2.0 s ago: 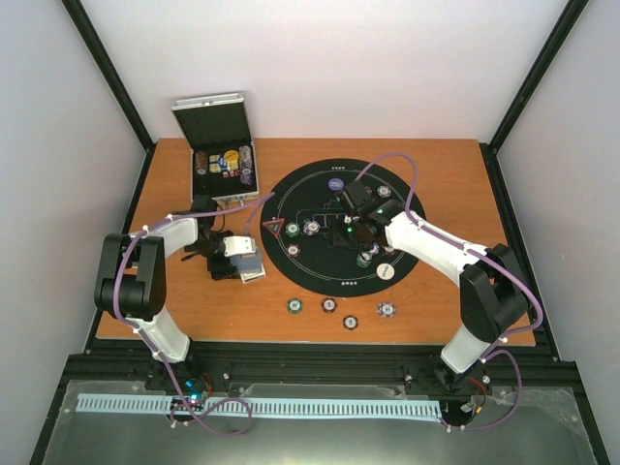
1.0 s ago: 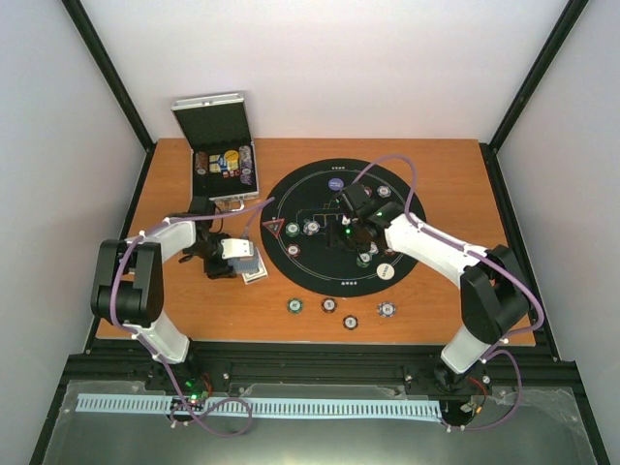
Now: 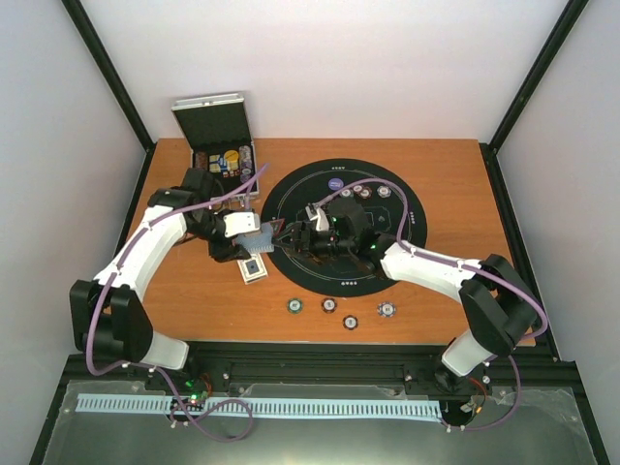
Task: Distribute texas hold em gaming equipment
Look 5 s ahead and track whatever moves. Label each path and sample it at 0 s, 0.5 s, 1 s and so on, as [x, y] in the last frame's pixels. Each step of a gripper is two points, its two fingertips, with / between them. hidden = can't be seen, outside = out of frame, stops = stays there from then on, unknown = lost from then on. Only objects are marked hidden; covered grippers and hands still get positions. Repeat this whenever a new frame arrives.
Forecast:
deck of blue-backed playing cards: [253, 241] [253, 241] [251, 244] [249, 249] [246, 254] stops
blue-backed playing card: [256, 239] [257, 238] [255, 242] [252, 247] [249, 252] stops
robot's left gripper: [247, 236]/[250, 258] [251, 235]/[253, 257] [250, 236]/[252, 258] [249, 233]/[252, 267] [252, 241]/[252, 272] [252, 247]/[251, 279] [251, 249]/[251, 274] stops
robot's right gripper: [272, 241]/[287, 250] [262, 237]/[273, 248] [254, 241]/[262, 250] [253, 245]/[256, 247] [249, 255]/[251, 258] [248, 258]/[251, 260] [248, 257]/[250, 260] [247, 258]/[250, 261] [248, 257]/[251, 260] stops

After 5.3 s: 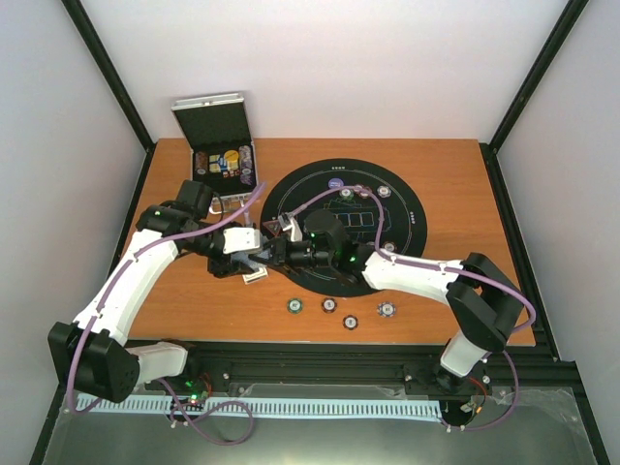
deck of blue-backed playing cards: [246, 256] [247, 264] [247, 269] [247, 270] [247, 270] [244, 270] stops
blue-backed playing card: [252, 254] [252, 261] [253, 265] [262, 260] [274, 251] [291, 230] [279, 219] stops
robot's left gripper: [251, 246]/[252, 271] [248, 256]/[249, 281] [247, 257]/[248, 282] [247, 259]/[249, 284] [246, 258]/[248, 283] [243, 259]/[244, 284] [240, 258]/[240, 283] stops
robot's right gripper: [253, 257]/[256, 259] [256, 263]/[266, 266] [259, 262]/[270, 266] [269, 260]/[273, 262] [288, 248]/[289, 249] [298, 230]/[298, 230] [284, 214]/[291, 217] [290, 217]/[306, 228] [266, 256]/[278, 267] [243, 259]/[253, 269] [234, 263]/[237, 267]

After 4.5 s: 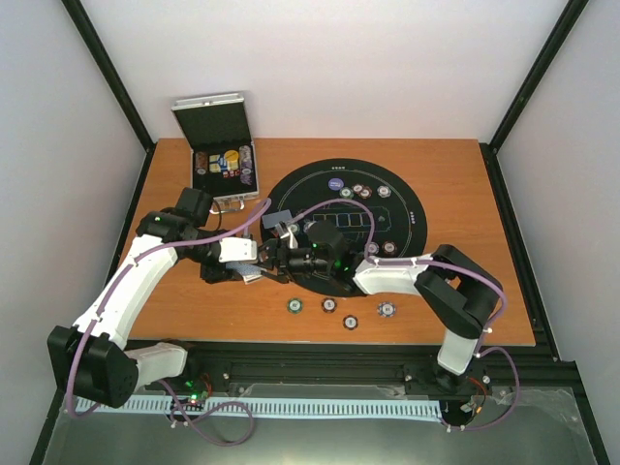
blue-backed playing card: [245, 264] [244, 265] [245, 271] [246, 272] [248, 272] [248, 271] [247, 271] [247, 271] [248, 276] [249, 290] [257, 301]
robot's left gripper: [242, 254]/[241, 279] [241, 255]/[241, 279] [240, 253]/[239, 290] [241, 257]/[240, 292] [243, 259]/[242, 288] [242, 262]/[242, 286] [240, 261]/[240, 285] [240, 259]/[241, 283] [238, 262]/[239, 286] stops
robot's right gripper: [243, 259]/[253, 269] [234, 263]/[237, 267] [239, 269]/[240, 271] [240, 271]/[242, 273] [239, 270]/[240, 272] [239, 271]/[240, 273] [238, 272]/[240, 273] [240, 269]/[242, 271] [242, 271]/[250, 274] [240, 269]/[248, 273] [236, 270]/[252, 279]

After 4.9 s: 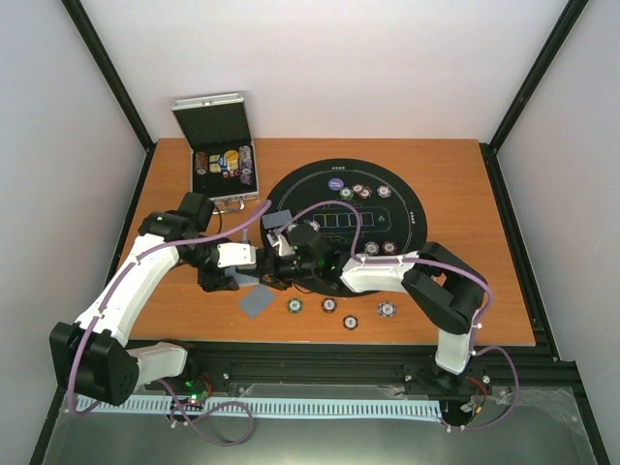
blue-backed playing card: [243, 272] [244, 272] [244, 271] [247, 271] [250, 270] [251, 269] [250, 269] [250, 269] [253, 269] [286, 241] [314, 211]
robot's right gripper: [236, 270]/[253, 279] [228, 273]/[245, 282] [240, 271]/[255, 278] [250, 267]/[260, 271] [256, 264]/[259, 265] [260, 264]/[263, 265] [260, 262]/[267, 264] [260, 267]/[261, 268] [262, 266]/[262, 267] [292, 243]/[293, 243] [348, 171]/[349, 171]

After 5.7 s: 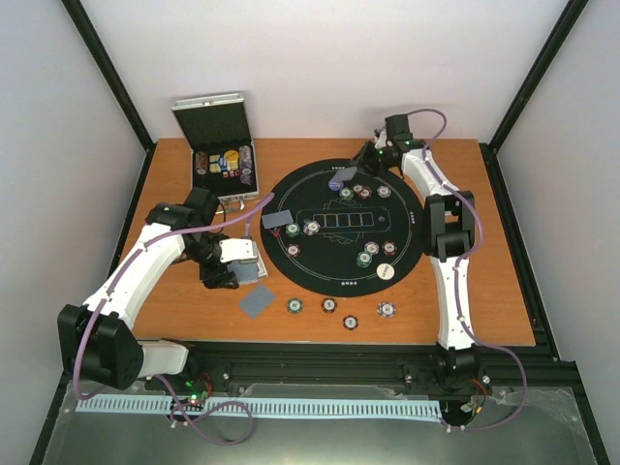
blue-backed playing card: [243, 269] [243, 269] [244, 269] [244, 269] [245, 269] [245, 269] [246, 269] [248, 268] [251, 267] [254, 266] [319, 258]
robot's right gripper: [350, 163]/[356, 168] [341, 183]/[357, 193] [270, 269]/[288, 276] [239, 270]/[256, 279] [228, 274]/[244, 284] [238, 272]/[252, 281] [251, 266]/[264, 274] [254, 261]/[264, 267] [255, 267]/[257, 268] [264, 263]/[264, 263] [334, 246]/[335, 246]

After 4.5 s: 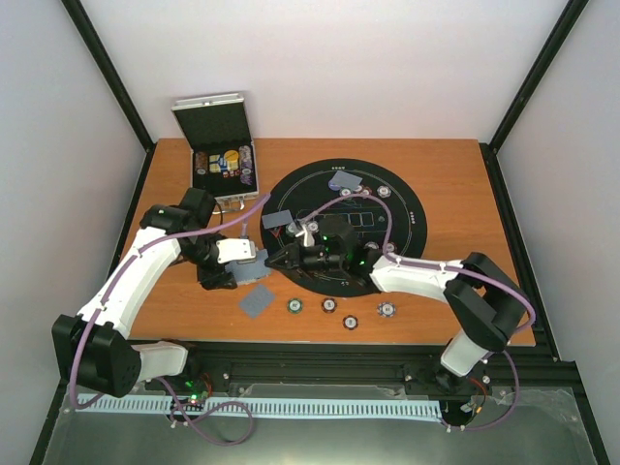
blue-backed playing card: [254, 265] [326, 257] [353, 262] [345, 274] [344, 277] [344, 277] [344, 277] hidden hidden hidden hidden
robot's right gripper: [266, 262]/[267, 262] [341, 248]/[341, 248] [365, 264]/[366, 265] [356, 273]/[357, 273] [353, 254]/[364, 263] [269, 269]/[285, 276] [232, 275]/[247, 282] [232, 276]/[246, 284] [243, 271]/[255, 278] [225, 272]/[239, 280] [229, 272]/[240, 278]

